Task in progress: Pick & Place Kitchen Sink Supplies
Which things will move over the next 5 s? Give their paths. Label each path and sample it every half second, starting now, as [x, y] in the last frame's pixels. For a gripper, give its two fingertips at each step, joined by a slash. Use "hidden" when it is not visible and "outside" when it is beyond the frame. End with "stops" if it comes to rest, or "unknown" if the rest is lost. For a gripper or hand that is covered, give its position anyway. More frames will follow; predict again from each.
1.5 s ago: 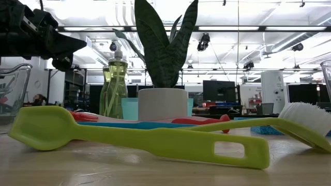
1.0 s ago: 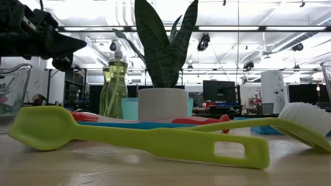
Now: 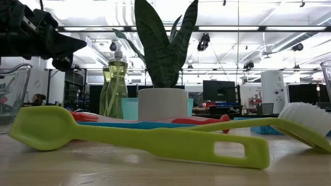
yellow dish soap bottle: [117, 87] [117, 87] [117, 87] [117, 87] [117, 87] [117, 87] [117, 87] [117, 87] [119, 82] [123, 70] [129, 51]
teal plastic caddy: [157, 110] [157, 110] [157, 110] [157, 110] [157, 110] [157, 110] [157, 110] [157, 110] [161, 110] [166, 110] [167, 110]
robot's left gripper: [84, 49]/[84, 49] [84, 47]/[84, 47] [88, 25]/[88, 25] [102, 54]/[104, 46] [106, 60]/[113, 56] [110, 67]/[120, 64] [115, 72]/[126, 71] [117, 71]/[124, 69] [119, 67]/[126, 64] [121, 54]/[128, 52] [131, 31]/[134, 25]
robot's right gripper: outside outside [239, 14]/[239, 14] [237, 12]/[237, 12] [241, 15]/[241, 15] [240, 15]/[240, 15] [240, 15]/[240, 15] [238, 12]/[238, 12] outside outside outside

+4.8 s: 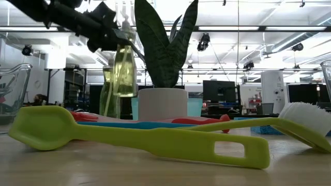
yellow dish soap bottle: [125, 61] [134, 35] [152, 25] [177, 28] [198, 28] [203, 21] [204, 19] [203, 21] [202, 22] [201, 25] [213, 18]
robot's left gripper: [126, 44]/[131, 40] [135, 19]/[137, 13] [153, 10]/[157, 5] [182, 9]/[184, 2] [196, 4]/outside outside outside outside outside outside outside

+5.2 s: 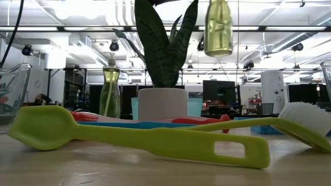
yellow dish soap bottle: [218, 14] [250, 6] [282, 7] [312, 6] [329, 8] hidden hidden hidden [328, 24] [329, 70] [329, 70]
clear container: [328, 90] [328, 90] [328, 90] [328, 90] [328, 90] [328, 90] [328, 90] [328, 90] [326, 91] [322, 93] [322, 93]
blue sponge: [285, 129] [285, 129] [285, 129] [285, 129] [285, 129] [285, 129] [285, 129] [285, 129] [283, 129] [275, 128] [275, 128]

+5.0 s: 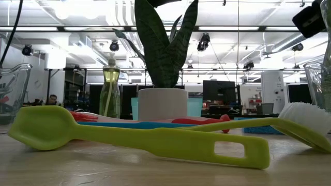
robot's left gripper: outside outside outside [172, 5]/outside [122, 31]/[132, 30] [94, 52]/[107, 50] [96, 59]/[110, 57] [97, 67]/[111, 66] [98, 73]/[112, 73] [103, 76]/[118, 76] [110, 75]/[122, 75]

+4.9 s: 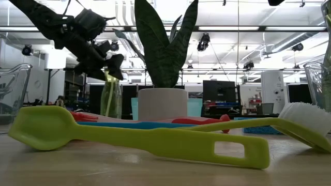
yellow dish soap bottle: [111, 90] [112, 90] [119, 82] [132, 63] [142, 42] [161, 32] [180, 21] [196, 22] [199, 21] stops
robot's left gripper: [110, 75]/[122, 74] [111, 75]/[120, 74] [115, 67]/[123, 66] [128, 48]/[134, 44] [137, 27]/[141, 22] [150, 13]/[153, 6] [174, 2]/outside outside outside stops

